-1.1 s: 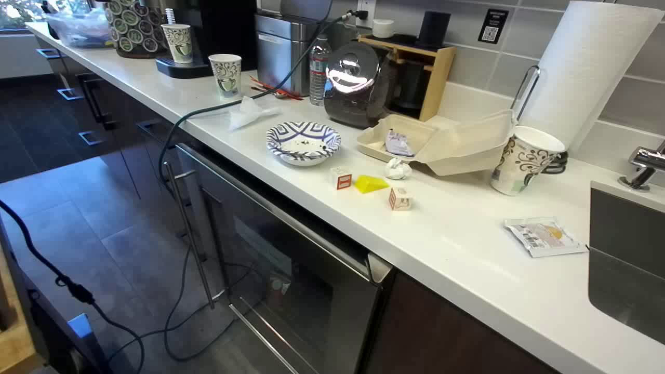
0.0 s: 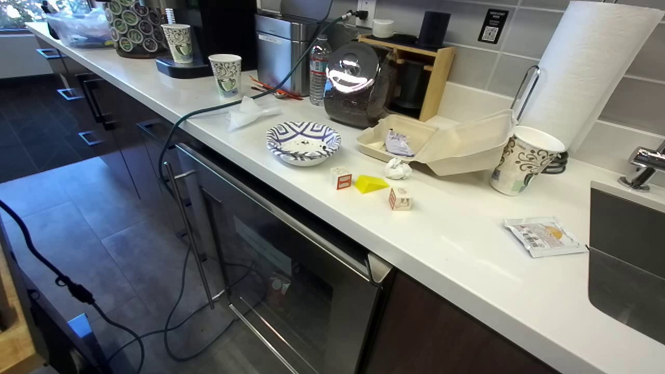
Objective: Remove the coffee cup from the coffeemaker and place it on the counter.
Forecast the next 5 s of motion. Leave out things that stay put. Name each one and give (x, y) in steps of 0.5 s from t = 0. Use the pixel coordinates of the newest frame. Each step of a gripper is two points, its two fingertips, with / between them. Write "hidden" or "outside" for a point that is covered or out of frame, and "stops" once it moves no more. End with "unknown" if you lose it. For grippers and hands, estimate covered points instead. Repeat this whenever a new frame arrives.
black robot gripper: outside outside (110, 12)/(85, 5) (107, 22)/(79, 14) (120, 20)/(92, 17) (147, 11)/(117, 18) (166, 23)/(135, 27) (173, 29)/(145, 33) (179, 34)/(154, 38) (184, 38)/(164, 42) (182, 33)/(175, 35)

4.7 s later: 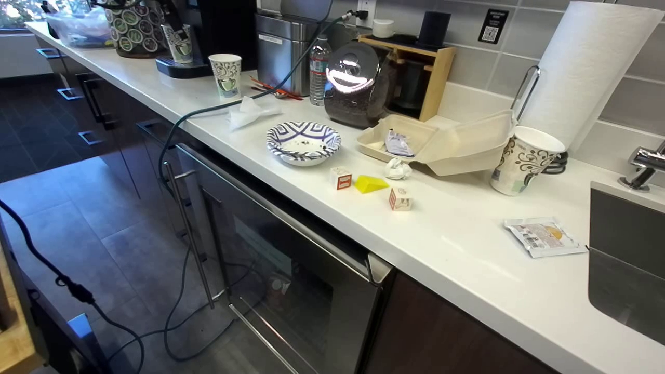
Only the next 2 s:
patterned paper coffee cup: (180, 44) (181, 40) (191, 31) (205, 32) (208, 54)
black robot gripper: (184, 38)/(171, 41) (182, 30)/(177, 32) (190, 17)/(185, 20) (203, 18)/(198, 22) (206, 43)/(201, 45)

